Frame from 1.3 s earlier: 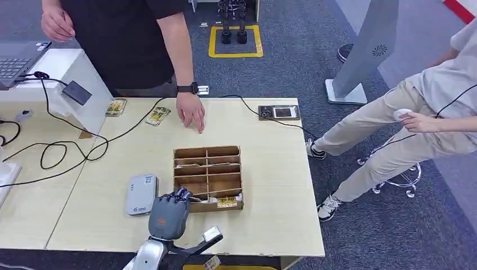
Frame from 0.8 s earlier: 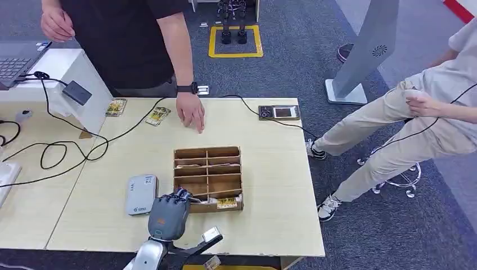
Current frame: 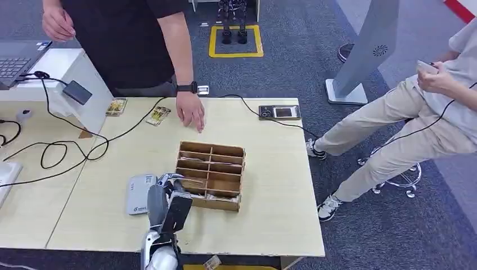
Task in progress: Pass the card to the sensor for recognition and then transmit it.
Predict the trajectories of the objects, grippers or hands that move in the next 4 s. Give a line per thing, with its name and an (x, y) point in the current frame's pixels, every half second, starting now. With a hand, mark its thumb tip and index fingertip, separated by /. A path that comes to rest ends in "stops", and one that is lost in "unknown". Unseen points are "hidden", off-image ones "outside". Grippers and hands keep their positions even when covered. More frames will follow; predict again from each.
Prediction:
yellow printed card: (188, 180) (189, 161) (173, 135) (167, 113) (165, 107) hidden hidden hidden (116, 104)
white handheld controller: (429, 70) (419, 60) (399, 59) (407, 53) (423, 46) (465, 31) hidden hidden hidden
robot hand: (179, 183)/(181, 176) (180, 166)/(181, 159) (168, 140)/(159, 134) (159, 115)/(144, 113) (162, 100)/(133, 104) (157, 99)/(124, 102) (130, 86)/(99, 82) (122, 118)/(89, 106) (114, 150)/(80, 131)
standing person's left hand: (75, 31)/(72, 39) (75, 31)/(72, 38) (75, 31)/(72, 37) (73, 30)/(70, 37) (72, 31)/(69, 38) (66, 29)/(63, 35) (57, 27)/(55, 35) (50, 31)/(37, 37) (43, 36)/(18, 39)
standing person's right hand: (182, 121)/(186, 127) (184, 121)/(183, 125) (184, 122)/(186, 131) (172, 113)/(174, 121) (168, 107)/(168, 110) (119, 99)/(121, 104) (111, 104)/(116, 110) (127, 111)/(130, 116) (142, 117)/(144, 122)
seated person's hand: (433, 64)/(418, 70) (421, 54)/(408, 65) (401, 52)/(391, 65) (410, 44)/(396, 58) (429, 37)/(408, 51) (458, 31)/(445, 41) (474, 45)/(470, 54) outside outside

